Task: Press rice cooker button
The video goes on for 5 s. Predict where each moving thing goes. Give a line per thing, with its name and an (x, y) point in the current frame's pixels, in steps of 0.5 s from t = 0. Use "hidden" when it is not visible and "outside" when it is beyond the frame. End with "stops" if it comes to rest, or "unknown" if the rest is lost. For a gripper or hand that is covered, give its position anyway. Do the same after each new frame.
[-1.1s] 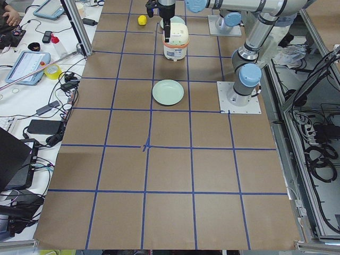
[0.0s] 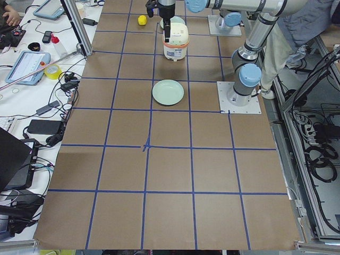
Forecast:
white rice cooker lid: (176, 33) (176, 33) (176, 33) (176, 33) (176, 33) (176, 33) (176, 33) (176, 33) (177, 30) (178, 26) (178, 27)

